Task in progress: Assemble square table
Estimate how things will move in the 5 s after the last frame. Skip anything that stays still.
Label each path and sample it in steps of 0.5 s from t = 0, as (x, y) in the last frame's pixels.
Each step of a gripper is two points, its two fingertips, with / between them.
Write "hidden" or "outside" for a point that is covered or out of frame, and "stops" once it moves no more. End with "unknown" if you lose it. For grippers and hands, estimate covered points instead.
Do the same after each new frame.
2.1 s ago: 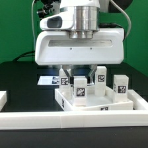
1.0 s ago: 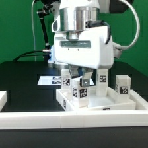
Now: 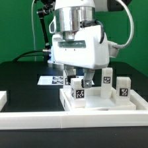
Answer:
white table leg: (78, 93) (78, 93) (78, 93) (78, 93) (78, 93) (79, 93) (80, 94) (81, 94) (82, 94) stops
white square tabletop: (96, 103) (96, 103) (96, 103) (96, 103) (97, 103) (98, 103) (100, 104) (101, 104) stops
gripper: (72, 84)/(87, 88) (67, 85)/(91, 87) (67, 87)/(95, 86) (71, 87)/(89, 86) (73, 87)/(86, 86) (73, 86)/(84, 87) (77, 86)/(84, 88) (79, 86)/(82, 88) (79, 85)/(82, 88) (72, 84)/(89, 88) (70, 85)/(95, 87)

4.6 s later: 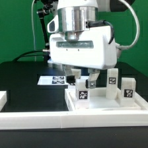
white square tabletop: (102, 104) (102, 104) (102, 104) (102, 104) (103, 104) (105, 104) (107, 105) stops
gripper: (71, 84)/(89, 88) (69, 85)/(95, 87) (69, 87)/(97, 86) (72, 87)/(93, 86) (77, 87)/(89, 87) (79, 86)/(89, 87) (83, 85)/(88, 88) (86, 85)/(86, 88) (87, 85)/(85, 88) (84, 83)/(90, 89) (78, 84)/(96, 88)

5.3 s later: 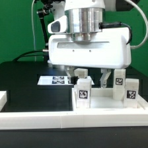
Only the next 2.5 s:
gripper: (76, 85)/(100, 88) (72, 87)/(100, 87) (77, 87)/(94, 87) (78, 86)/(90, 87) (75, 86)/(90, 87) (76, 77)/(101, 79)

